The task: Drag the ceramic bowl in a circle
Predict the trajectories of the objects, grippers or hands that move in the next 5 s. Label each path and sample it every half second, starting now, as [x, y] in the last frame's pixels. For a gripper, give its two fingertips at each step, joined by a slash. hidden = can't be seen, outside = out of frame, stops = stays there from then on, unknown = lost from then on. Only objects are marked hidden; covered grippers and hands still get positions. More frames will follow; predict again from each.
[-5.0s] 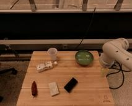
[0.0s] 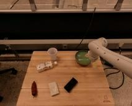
robot's right gripper: [93, 68]/[85, 57] [92, 69]/[84, 58] [91, 69]/[84, 58] [91, 69]/[83, 59] [90, 69]/[83, 59] [90, 68]/[82, 59] [90, 69]/[82, 59] [91, 70]/[83, 61] [90, 70]/[85, 63] [89, 67]/[88, 66] [89, 67]/[89, 67]

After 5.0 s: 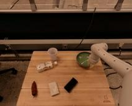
green ceramic bowl: [85, 60] [84, 61] [82, 62] [81, 62] [79, 63] [77, 64] [76, 65] [74, 66] [73, 67] [71, 68] [69, 68]
robot's right gripper: [89, 67]/[89, 67] [91, 69]/[90, 68] [92, 71]/[92, 71] [91, 75]/[90, 74] [88, 76]/[87, 76] [84, 78]/[83, 77] [78, 76]/[77, 75] [77, 74]/[76, 74] [77, 73]/[76, 72] [78, 72]/[77, 71] [78, 72]/[78, 71]

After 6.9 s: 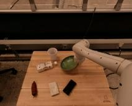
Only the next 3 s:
green ceramic bowl: [70, 63] [72, 60] [76, 57] [81, 56] [85, 59] [88, 64] [85, 69]
robot's right gripper: [78, 66]/[77, 65] [80, 62]/[79, 62] [84, 58]/[83, 58] [89, 58]/[88, 57] [93, 62]/[92, 61] [96, 68]/[95, 67] [94, 74]/[93, 73]

